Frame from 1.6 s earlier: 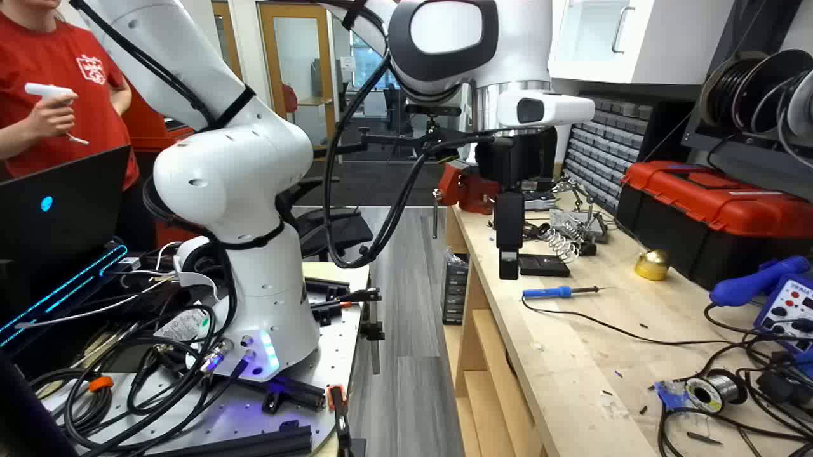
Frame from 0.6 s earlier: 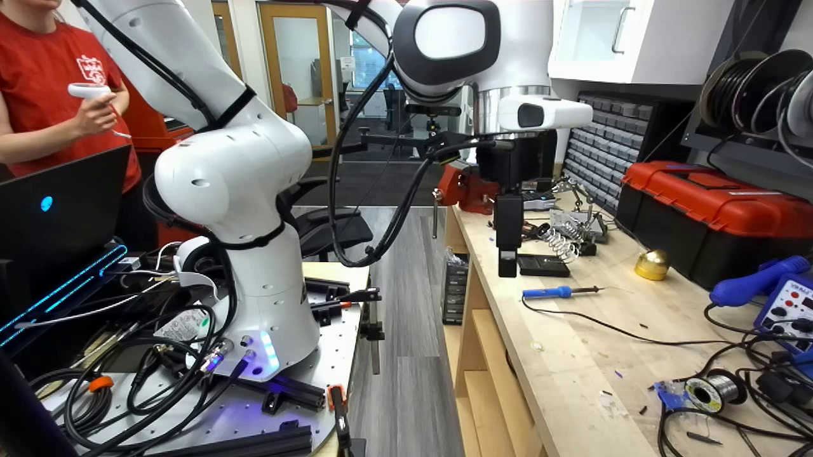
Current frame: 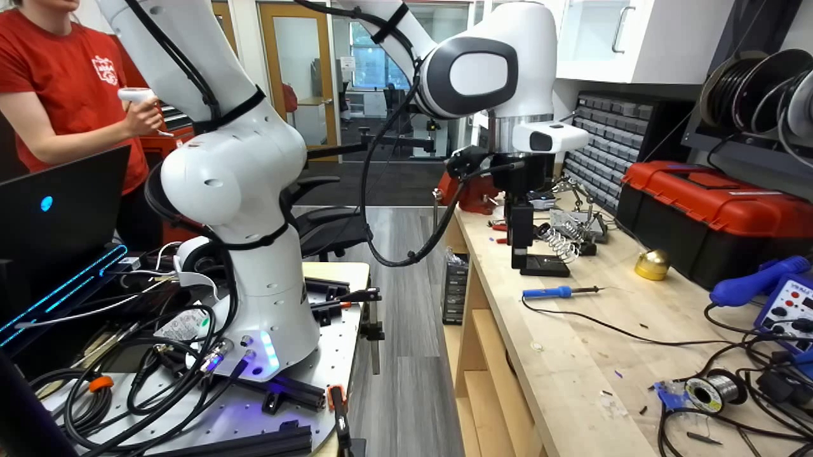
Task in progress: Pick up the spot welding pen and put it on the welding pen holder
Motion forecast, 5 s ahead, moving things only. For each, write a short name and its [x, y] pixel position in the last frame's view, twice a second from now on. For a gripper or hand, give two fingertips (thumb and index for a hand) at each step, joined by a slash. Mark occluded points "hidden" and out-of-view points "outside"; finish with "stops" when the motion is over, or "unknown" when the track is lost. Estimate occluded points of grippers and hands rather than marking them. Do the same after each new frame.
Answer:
human hand on the left: [156, 98]/[160, 109] [119, 93]/[121, 105] [89, 89]/[89, 102] [103, 90]/[101, 104] [121, 89]/[119, 102] [138, 95]/[137, 107] [155, 100]/[154, 112] [169, 106]/[169, 118] [175, 111]/[175, 124] [173, 118]/[173, 128] [167, 121]/[168, 131]
gripper: [520, 267]/[514, 246] [528, 272]/[519, 251] [529, 271]/[521, 250] [529, 273]/[520, 252] [531, 269]/[519, 248] [538, 269]/[522, 249] [547, 275]/[529, 255] [555, 284]/[536, 263] [556, 289]/[536, 268] [553, 296]/[534, 274] [550, 300]/[534, 279]

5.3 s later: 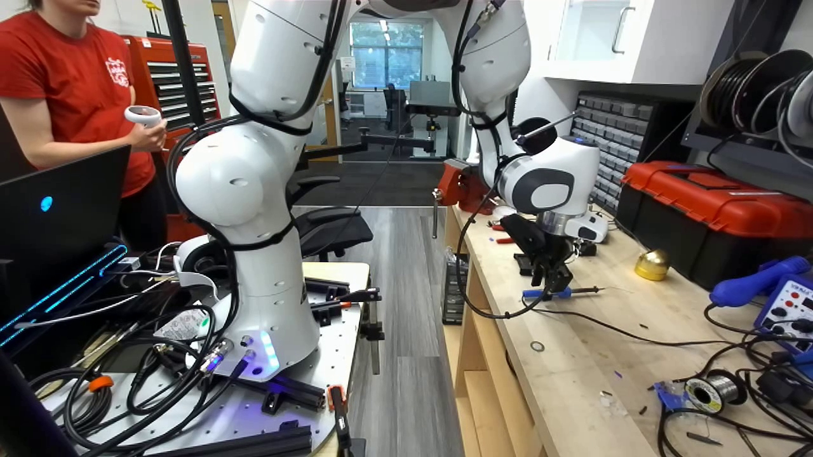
blue welding pen: [560, 292] [560, 293] [569, 283] [567, 261] [562, 235] [555, 210] [533, 202] [516, 201] [507, 202] stops
human hand on the left: [164, 123]/[164, 132] [159, 121]/[159, 131] [141, 90]/[142, 100] [131, 70]/[132, 80] [125, 54]/[124, 65] [121, 40]/[118, 51] [138, 44]/[135, 55] [148, 45]/[143, 56] [150, 46]/[145, 56] [155, 56]/[148, 64] [160, 58]/[156, 66]
human hand on the right: outside outside outside outside outside [134, 102]/[133, 117] [163, 103]/[160, 118] [172, 106]/[170, 119] [177, 107]/[174, 121] stops
gripper: [547, 299]/[536, 285] [540, 299]/[536, 295] [548, 295]/[543, 290] [557, 270]/[552, 266] [556, 239]/[551, 235] [540, 213]/[534, 211] [517, 202]/[513, 200] [497, 198]/[493, 196] [491, 198]/[488, 196] [486, 198]/[483, 196] [485, 205]/[482, 203]

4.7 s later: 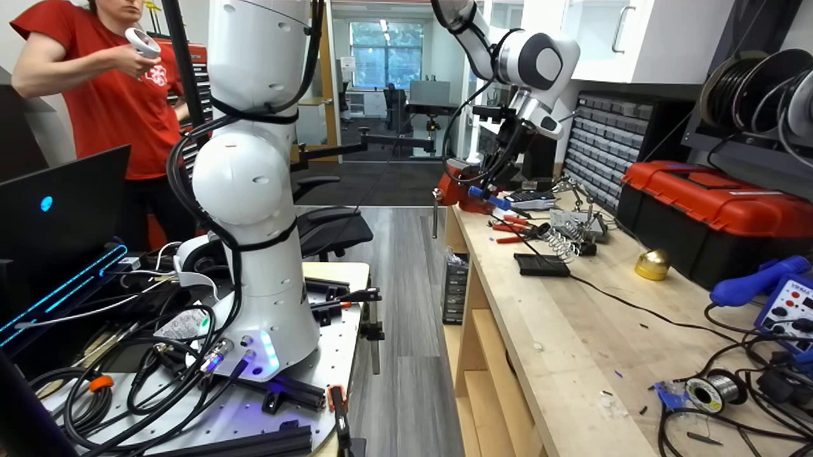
blue welding pen: [499, 203] [506, 208] [513, 214] [519, 215] [525, 220] [530, 225] [534, 224] [536, 222] [537, 224] stops
human hand on the left: [156, 60]/[149, 67] [163, 57]/[160, 66] [169, 54]/[171, 64] [170, 51]/[175, 61] [183, 56]/[191, 66] [196, 62]/[208, 72] [199, 56]/[212, 67] [202, 53]/[217, 65] [212, 58]/[225, 71] [215, 58]/[230, 71] [213, 54]/[230, 66]
gripper: [485, 199]/[482, 197] [488, 209]/[485, 206] [499, 212]/[496, 210] [506, 209]/[502, 207] [510, 208]/[506, 206] [514, 219]/[510, 216] [518, 219]/[514, 217] [521, 211]/[517, 209] [519, 215]/[515, 214] [521, 218]/[517, 217] [525, 222]/[521, 222]

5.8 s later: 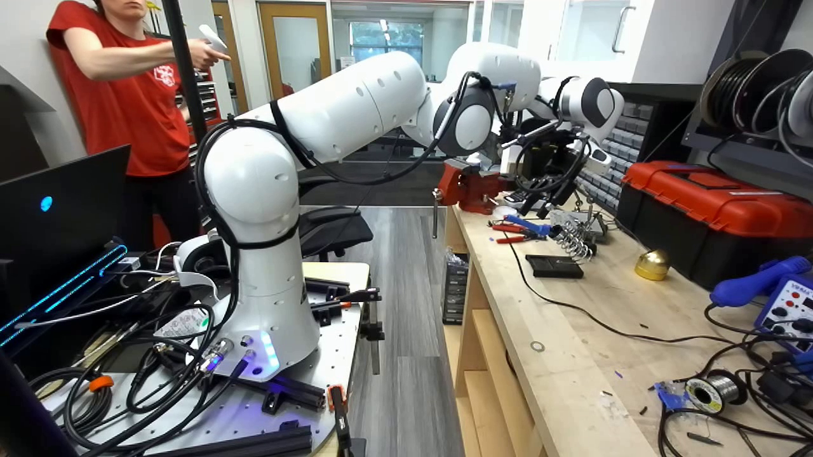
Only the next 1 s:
human hand on the left: [210, 46]/[230, 58] [180, 22]/[196, 31] [161, 32]/[164, 42]
gripper: [539, 218]/[523, 215] [555, 199]/[534, 196] [581, 178]/[561, 175]

